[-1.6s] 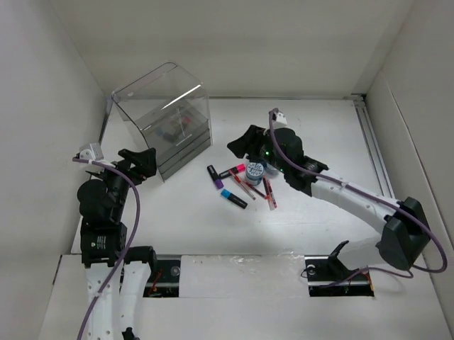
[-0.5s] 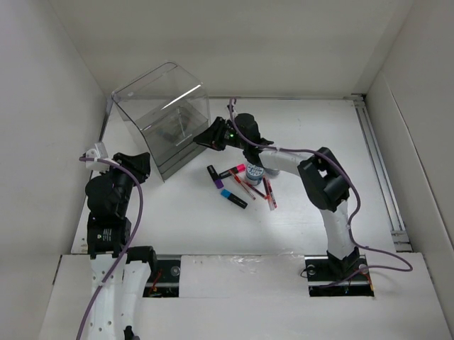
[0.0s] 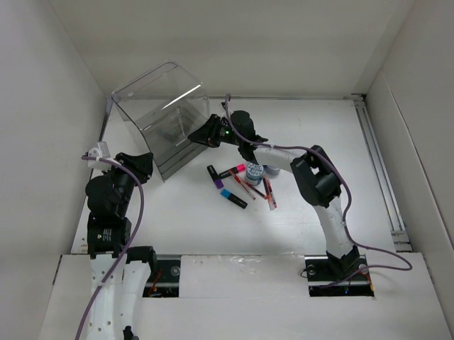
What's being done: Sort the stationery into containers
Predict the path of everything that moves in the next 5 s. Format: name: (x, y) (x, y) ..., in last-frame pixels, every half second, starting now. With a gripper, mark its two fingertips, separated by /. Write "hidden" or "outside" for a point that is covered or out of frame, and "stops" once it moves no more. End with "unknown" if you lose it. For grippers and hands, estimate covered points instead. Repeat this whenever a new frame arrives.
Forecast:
robot's left gripper: (146, 155)/(151, 153) (148, 155)/(153, 153) (148, 155)/(153, 153) (139, 149)/(145, 147) (139, 150)/(145, 147) (140, 150)/(146, 148) (138, 150)/(147, 147) (136, 154)/(145, 150) (134, 156)/(140, 154) (139, 155)/(144, 152) (143, 157)/(149, 155)
robot's right gripper: (189, 137)/(191, 139) (187, 137)/(189, 138) (187, 138)/(187, 138) (192, 133)/(193, 134) (189, 137)/(191, 139) (187, 135)/(187, 136) (192, 138)/(192, 139) (194, 128)/(194, 128) (190, 101)/(190, 101) (188, 119)/(189, 120) (186, 142)/(189, 144)

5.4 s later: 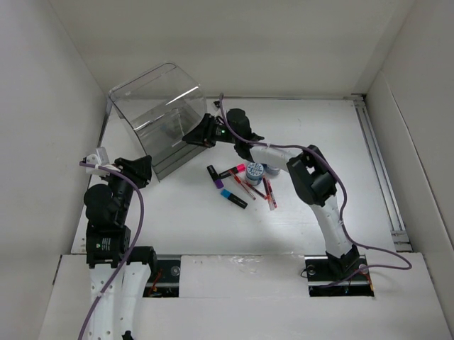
robot's right gripper: (184, 138)/(187, 141) (184, 136)/(186, 138) (188, 136)/(190, 137) (187, 137)/(189, 139) (185, 133)/(188, 135) (186, 136)/(188, 138) (188, 129)/(189, 131) (187, 133)/(188, 136) (184, 132)/(185, 135) (182, 134)/(184, 137) (184, 137)/(185, 139)

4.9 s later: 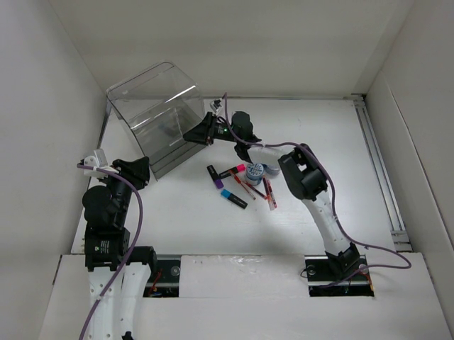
robot's right gripper: (183, 137)/(185, 139) (186, 129)/(186, 130) (184, 137)/(185, 140) (182, 132)/(183, 134) (185, 141)/(186, 143) (182, 135)/(183, 137) (182, 134)/(183, 135) (184, 136)/(184, 136) (190, 134)/(190, 134) (192, 124)/(192, 124) (191, 118)/(191, 118)

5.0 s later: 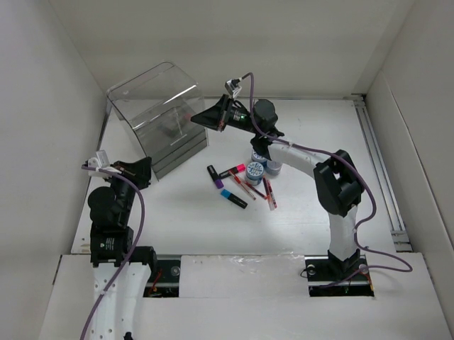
robot's left gripper: (148, 157)/(149, 157) (147, 158)/(149, 157) (148, 159)/(150, 158) (148, 163)/(150, 162) (149, 166)/(151, 164) (150, 167)/(152, 166) (150, 167)/(152, 166) (150, 167)/(152, 166) (151, 167)/(153, 166) (150, 169)/(152, 167) (150, 170)/(151, 169)
robot's right gripper: (191, 118)/(191, 118) (188, 127)/(189, 130) (188, 130)/(190, 133) (187, 132)/(188, 133) (187, 145)/(188, 147) (183, 133)/(185, 136) (182, 131)/(183, 133) (184, 134)/(185, 136) (183, 133)/(183, 133) (187, 137)/(187, 137) (190, 136)/(190, 136)

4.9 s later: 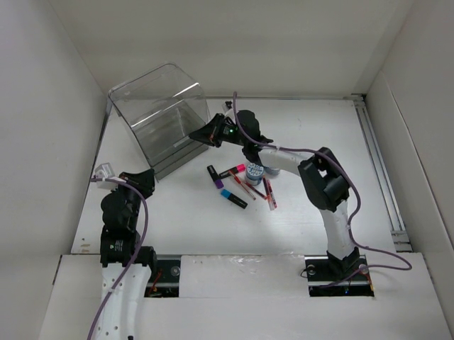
clear organizer box with hinged lid: (162, 118) (160, 116) (160, 116) (159, 115) (159, 115) (158, 113) (156, 108) (153, 101) (151, 100) stops
robot's left gripper: (150, 170)/(152, 169) (152, 172)/(153, 171) (152, 163)/(153, 162) (150, 152)/(151, 151) (151, 148)/(152, 147) (148, 140)/(150, 139) (127, 112)/(129, 111) (116, 91)/(120, 88) (112, 81)/(117, 78) (111, 76)/(116, 72) (110, 66)/(116, 61)
robot's right gripper: (190, 136)/(190, 136) (190, 131)/(190, 131) (190, 130)/(190, 130) (189, 129)/(189, 129) (188, 129)/(188, 129) (193, 121)/(194, 126) (203, 133)/(207, 138) (212, 142)/(215, 144) (212, 146)/(216, 148) stops

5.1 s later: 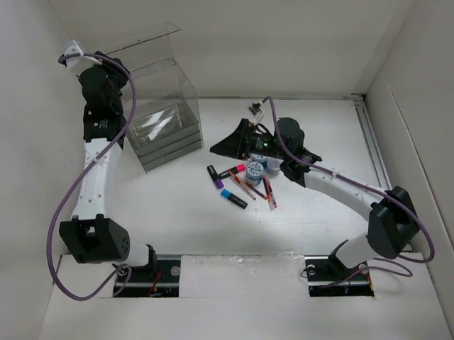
clear organizer box with hinged lid: (150, 96) (149, 94) (146, 89) stops
robot's left gripper: (109, 66)/(117, 60) (101, 63)/(117, 49) (94, 70)/(111, 54) (91, 73)/(108, 57) (115, 96)/(119, 91) (132, 134)/(138, 130) (158, 142)/(171, 139) (160, 134)/(172, 134) (157, 117)/(172, 124) (113, 97)/(141, 104) (41, 56)/(80, 48)
robot's right gripper: (210, 149)/(216, 152) (209, 151)/(215, 154) (209, 152)/(215, 155) (209, 152)/(215, 155) (221, 146)/(222, 146) (239, 144)/(244, 146) (259, 140)/(277, 150) (274, 141)/(291, 153) (272, 141)/(289, 153) stops

